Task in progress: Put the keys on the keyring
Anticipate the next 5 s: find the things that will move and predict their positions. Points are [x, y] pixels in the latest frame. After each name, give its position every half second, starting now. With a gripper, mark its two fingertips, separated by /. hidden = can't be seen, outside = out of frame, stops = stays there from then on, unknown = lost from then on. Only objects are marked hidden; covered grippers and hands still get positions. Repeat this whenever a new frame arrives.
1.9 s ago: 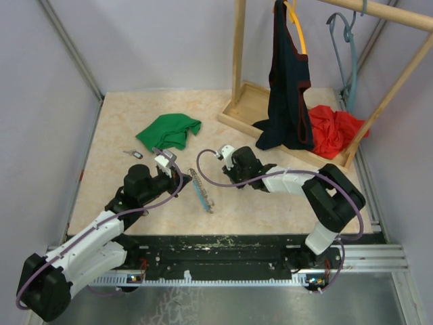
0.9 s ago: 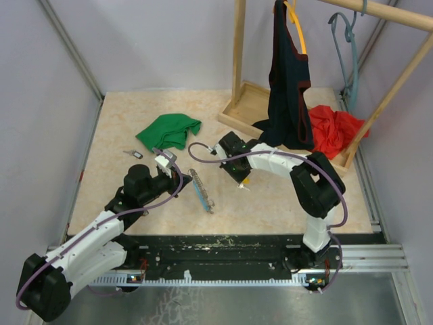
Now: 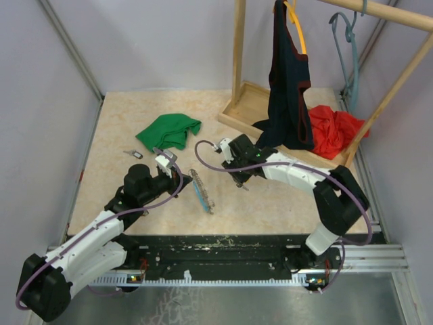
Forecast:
key with yellow tag: [242, 184] hidden hidden [241, 185] [245, 183] [246, 180] [248, 180] [246, 182] [235, 181] stops
robot's right gripper: [235, 180]/[239, 176] [238, 180]/[241, 178] [237, 180]/[239, 178] [237, 180]/[238, 180] [239, 180]/[240, 179] [238, 179]/[239, 179] [245, 181]/[246, 180] [244, 181]/[244, 180] [235, 177]/[235, 177] [234, 181]/[238, 178] [233, 178]/[237, 174]

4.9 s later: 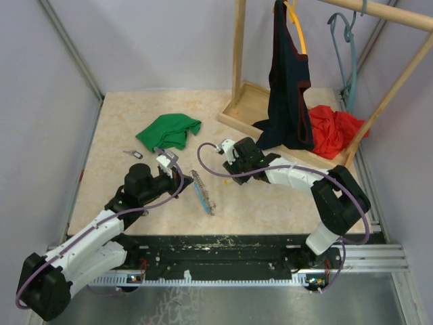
large keyring with blue handle: [203, 192] [203, 192] [203, 192] [203, 193] [205, 192] [207, 192] [210, 196] [213, 199] [214, 196] stops
key with yellow tag: [233, 181] [233, 181] [232, 179] [231, 178] hidden hidden hidden [223, 181] [221, 184] stops
robot's left gripper: [193, 179]/[193, 179] [193, 179]/[193, 179] [193, 179]/[193, 179] [194, 179]/[194, 179] [194, 179]/[194, 179] [201, 178]/[201, 178] [209, 183]/[209, 183] [211, 185]/[211, 185] stops
robot's right gripper: [234, 179]/[237, 174] [234, 181]/[237, 178] [235, 179]/[235, 179] [234, 177]/[234, 177] [233, 177]/[233, 177] [231, 171]/[231, 171] [227, 172]/[227, 171] [222, 180]/[222, 179] [222, 184]/[222, 183] stops

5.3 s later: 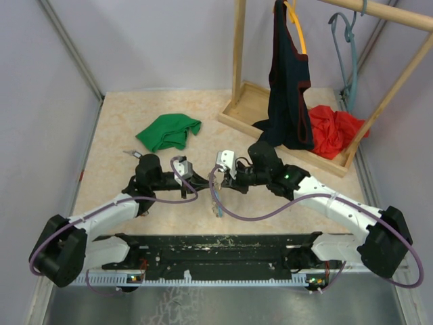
key with yellow tag: [219, 185] [220, 186] [223, 187] [231, 186] [242, 189] [244, 187] [242, 185] stops
robot's right gripper: [221, 185]/[221, 185] [220, 186]/[221, 185] [219, 187]/[219, 186] [232, 184]/[232, 184] [242, 191]/[243, 191] [242, 185]/[242, 185] [239, 182]/[241, 181] [238, 179]/[242, 177] [237, 180]/[241, 178] stops

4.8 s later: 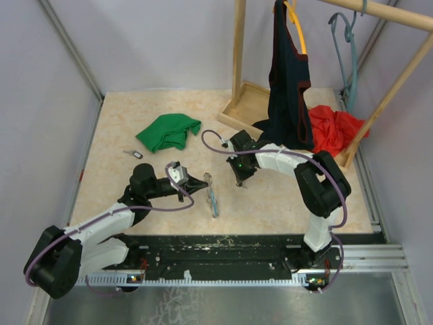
key with yellow tag: [241, 183] [239, 182] [230, 177] [225, 176] [222, 177] [219, 179] stops
robot's right gripper: [238, 181]/[239, 181] [237, 178]/[237, 178] [231, 167]/[231, 167] [226, 172]/[227, 172] [220, 174]/[220, 174] [218, 177]/[218, 177] stops

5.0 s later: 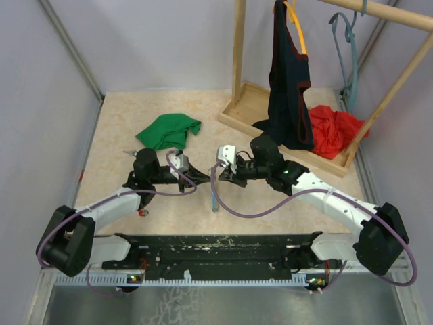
key with yellow tag: [219, 181] [219, 181] [218, 187] [219, 185] [220, 183] [220, 183] [220, 183] [220, 184] [219, 187] [221, 186] [234, 186]
robot's right gripper: [218, 178]/[218, 178] [218, 178]/[218, 178] [218, 185]/[218, 184] [220, 182]/[220, 181] [221, 179]/[221, 178] [220, 180]/[220, 180] [220, 180]/[220, 180] [220, 181]/[220, 180] [220, 184]/[220, 184] [220, 185]/[220, 185] [234, 184]/[235, 184]

